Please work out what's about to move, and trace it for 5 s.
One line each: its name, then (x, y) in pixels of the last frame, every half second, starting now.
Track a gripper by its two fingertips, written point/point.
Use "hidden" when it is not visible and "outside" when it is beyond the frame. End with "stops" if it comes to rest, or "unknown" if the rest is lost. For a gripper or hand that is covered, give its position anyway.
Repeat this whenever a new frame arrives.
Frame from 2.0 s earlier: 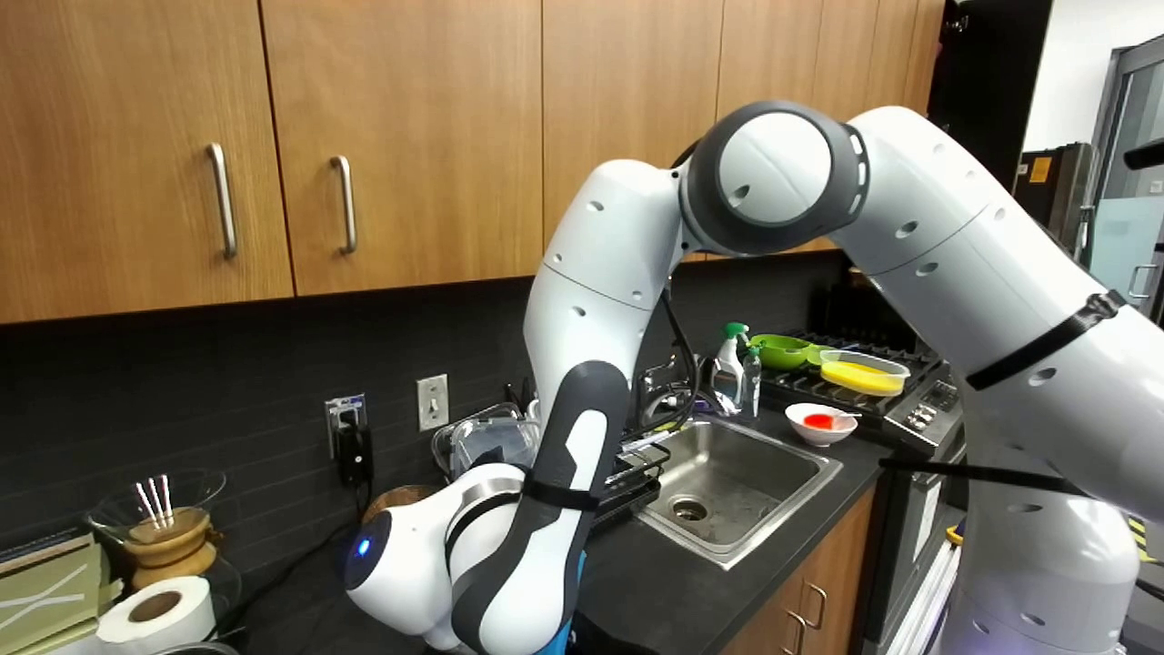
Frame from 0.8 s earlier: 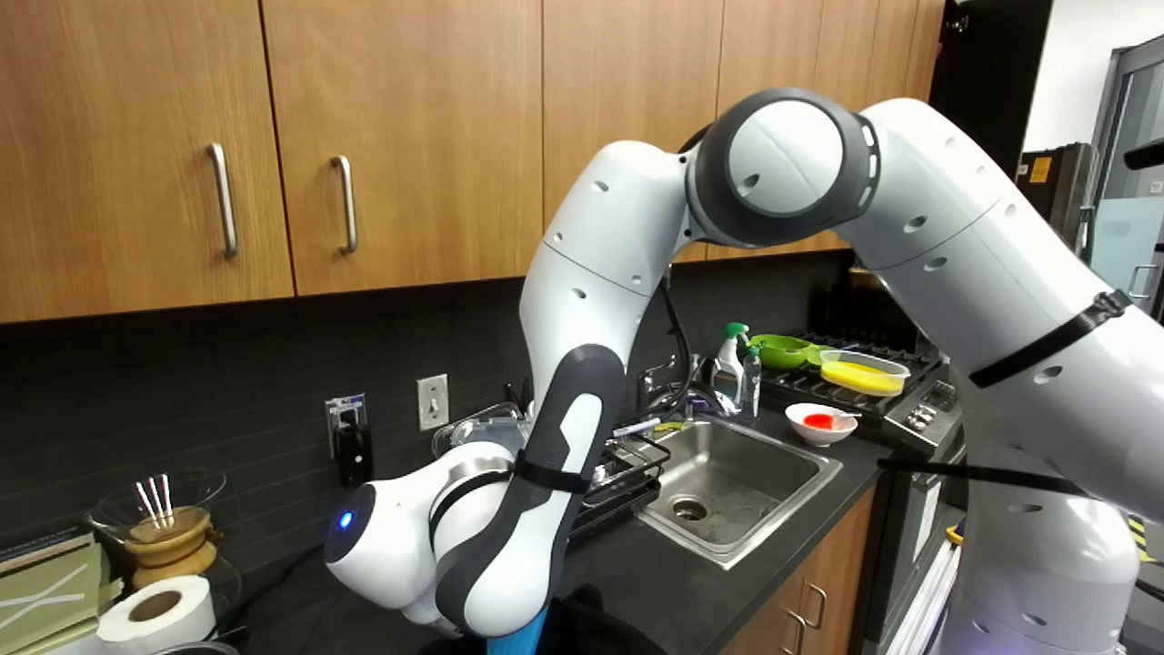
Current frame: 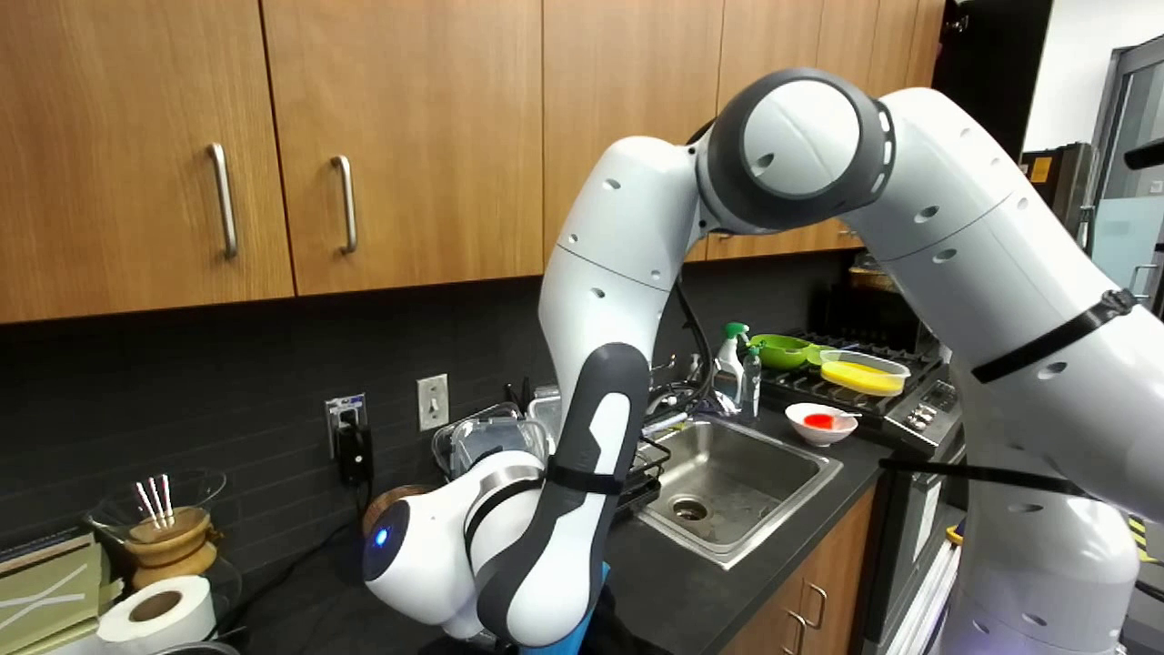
gripper: (595, 616)/outside (631, 603)/outside (635, 601)/outside (622, 582)/(589, 647) (608, 551)/(574, 608) (615, 549)/(582, 606) (576, 561)/(537, 619) (553, 567)/(507, 620) (551, 569)/(505, 623) (551, 570)/(505, 624) (506, 608)/outside

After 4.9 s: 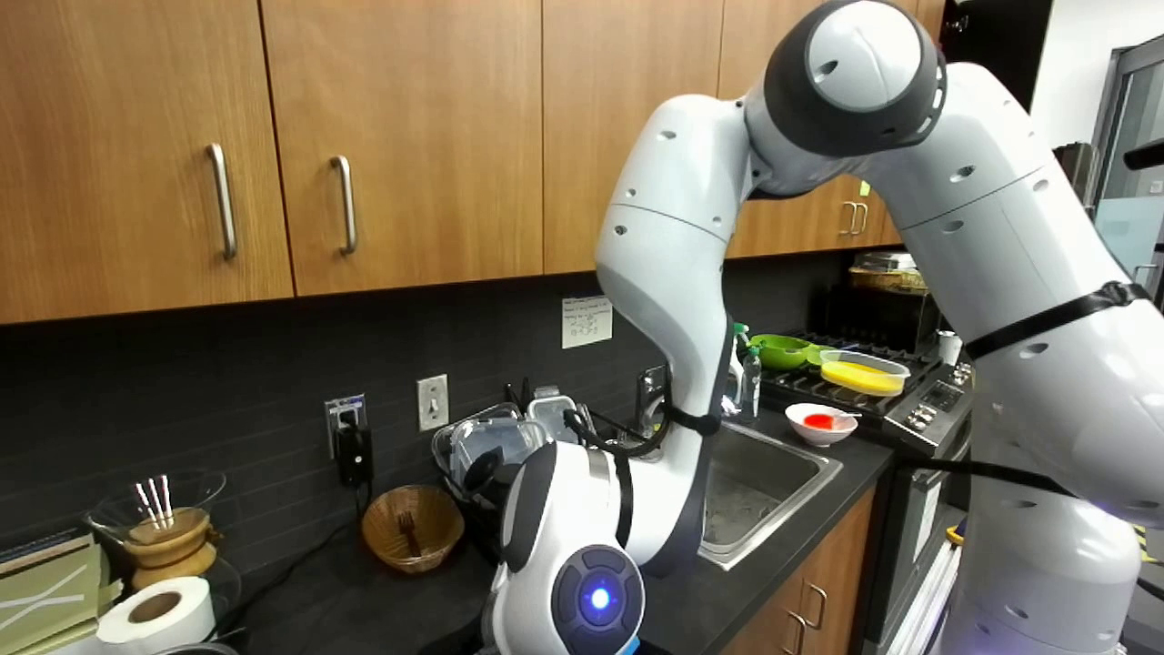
gripper: (512, 603)/outside (473, 617)/outside (472, 617)/outside (472, 617)/outside (463, 632)/outside outside outside outside outside outside outside

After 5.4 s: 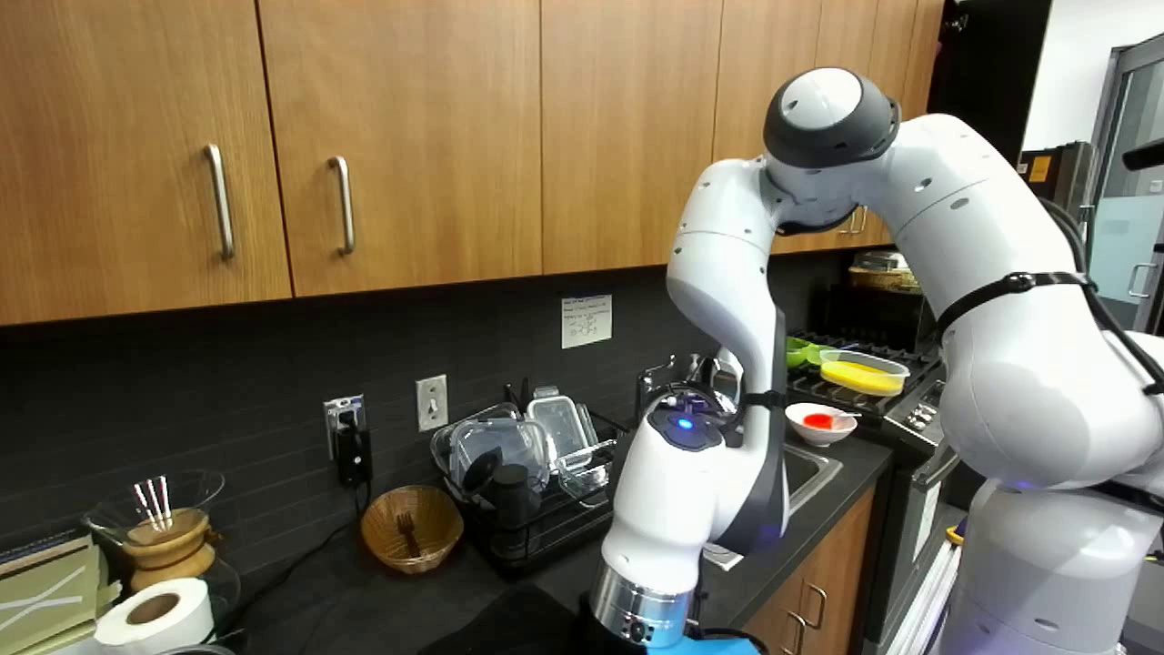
gripper: outside outside outside (664, 642)/outside (672, 627)/outside (674, 615)/(630, 650) (663, 601)/(621, 635) (654, 589)/(612, 620) (642, 582)/(599, 610) stops

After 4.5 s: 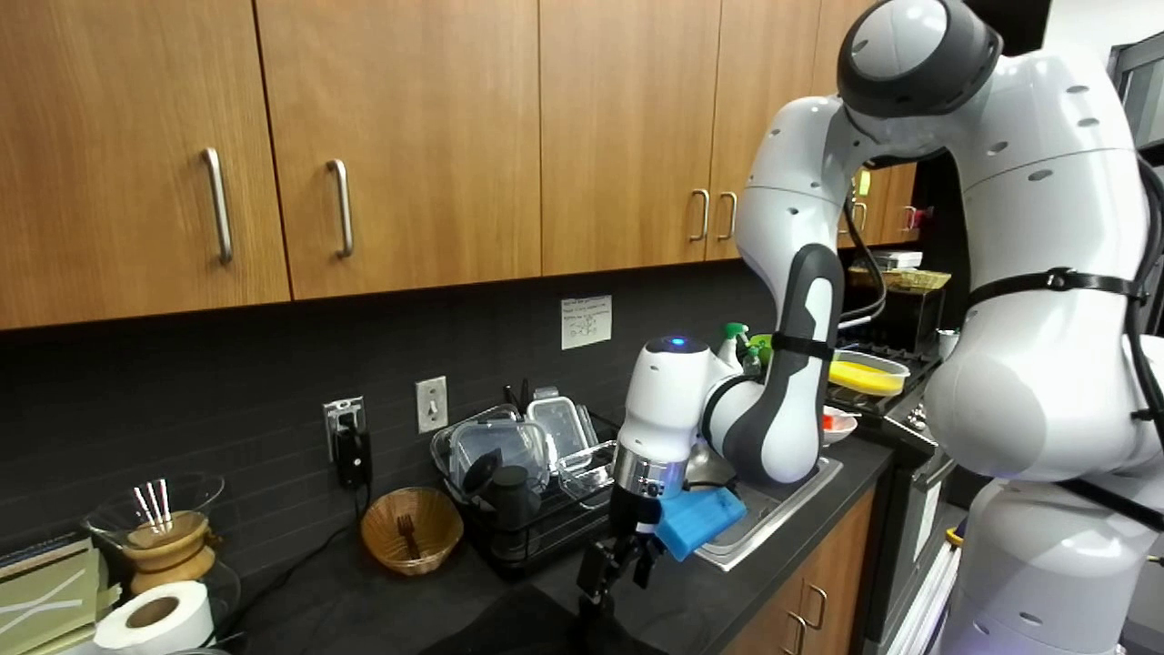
gripper: (636, 584)/(594, 612) (635, 584)/(592, 610) (638, 585)/(596, 611) (632, 595)/(592, 624) (628, 608)/(597, 635) (615, 626)/(607, 633) (597, 631)/(596, 633) (578, 642)/(577, 644) outside outside outside

